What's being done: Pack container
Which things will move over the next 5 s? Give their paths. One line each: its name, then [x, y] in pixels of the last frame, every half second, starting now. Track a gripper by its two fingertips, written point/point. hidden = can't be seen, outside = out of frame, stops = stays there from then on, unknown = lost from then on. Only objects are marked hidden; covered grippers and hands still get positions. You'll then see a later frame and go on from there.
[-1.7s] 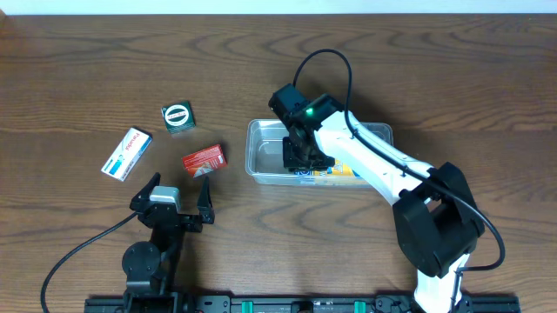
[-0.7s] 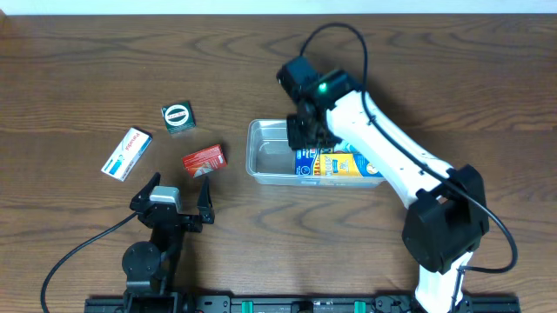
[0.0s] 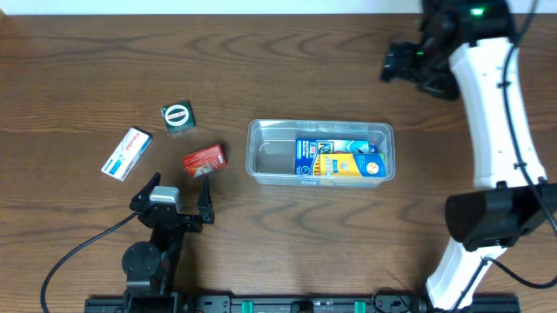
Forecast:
robot's left gripper: [160, 173]/[206, 178] [160, 173]/[206, 178] [160, 176]/[205, 179] [133, 152]/[177, 141] [124, 155]/[168, 156] [101, 140]/[143, 153] [107, 153]/[144, 165] [113, 152]/[148, 166] [114, 157]/[151, 160] [116, 168]/[151, 155] [127, 165]/[145, 157]
robot's right gripper: [389, 81]/[433, 95] [449, 84]/[495, 106] [483, 91]/[527, 118] stops

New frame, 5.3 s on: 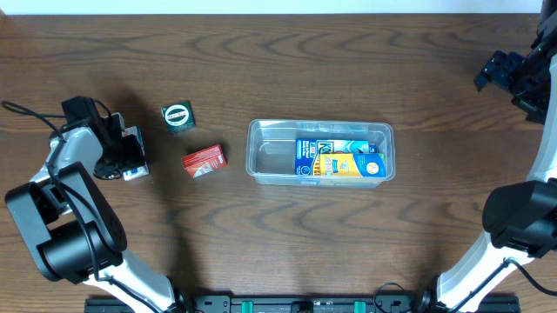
white and blue medicine box: [133, 154] [134, 150] [149, 122] [201, 89] [274, 101] [331, 126] [357, 139] [360, 142] stops
robot's left gripper: [126, 164]/[142, 159] [126, 165]/[141, 161] [142, 129]/[158, 128] [186, 91]/[204, 97] [262, 98]/[276, 111] [315, 123]/[324, 140] [347, 129]/[351, 145] [351, 130]/[352, 147] [352, 123]/[352, 153] [350, 122]/[350, 151] [358, 134]/[360, 138]

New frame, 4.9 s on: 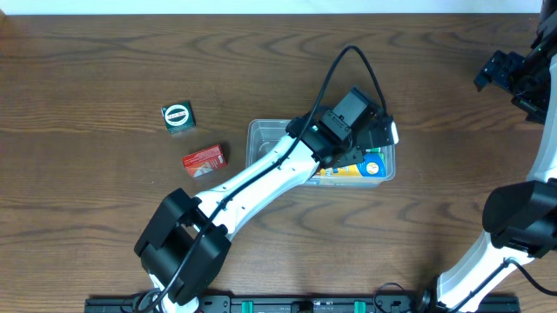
robot's left gripper: [356, 135]/[358, 141] [355, 139]/[355, 139] [351, 139]/[352, 140] [349, 135]/[350, 136] [339, 121]/[353, 131] [257, 110]/[300, 127] [174, 134]/[219, 133] [176, 151]/[218, 157] [185, 145]/[222, 162] [199, 153]/[221, 164] [201, 156]/[220, 166]

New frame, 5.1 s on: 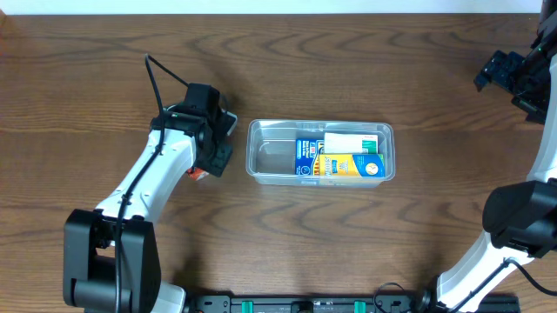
red medicine box: [205, 163] [206, 165] [207, 168] [235, 155] [263, 142] [281, 137] [284, 145] [287, 152] [274, 158] stops
robot's left gripper: [201, 153]/[220, 163] [202, 153]/[216, 159] [204, 155]/[213, 159] [215, 130]/[225, 131] [252, 122]/[262, 122] [275, 130]/[284, 131] [279, 136]/[288, 137] [279, 142]/[288, 142] [276, 141]/[292, 141] [277, 135]/[294, 136] [195, 83]/[233, 84]

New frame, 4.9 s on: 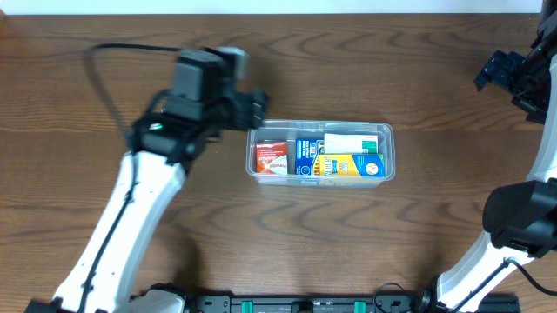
robot's left gripper: [227, 93]/[262, 97] [140, 84]/[177, 77] [157, 110]/[191, 102] [164, 123]/[196, 114] [169, 120]/[191, 113] [167, 120]/[190, 113] [158, 106]/[183, 99] [222, 115]/[246, 112] [270, 135]/[295, 139] [265, 140]/[292, 143] [264, 156]/[289, 157]

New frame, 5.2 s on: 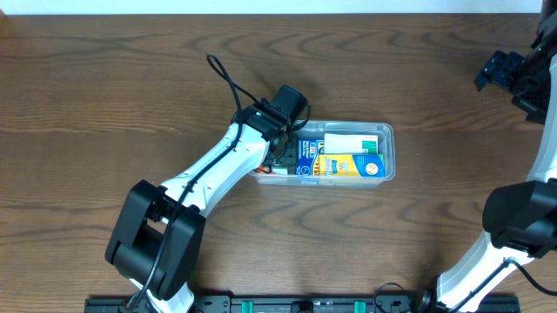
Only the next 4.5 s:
robot's left gripper: [265, 155]/[289, 156] [262, 155]/[292, 156] [266, 141]/[297, 142] [309, 148]/[311, 149] [310, 151]/[311, 152] [304, 155]/[304, 155] [293, 149]/[294, 149] [288, 148]/[289, 148] [292, 138]/[294, 139] [216, 126]/[270, 152]

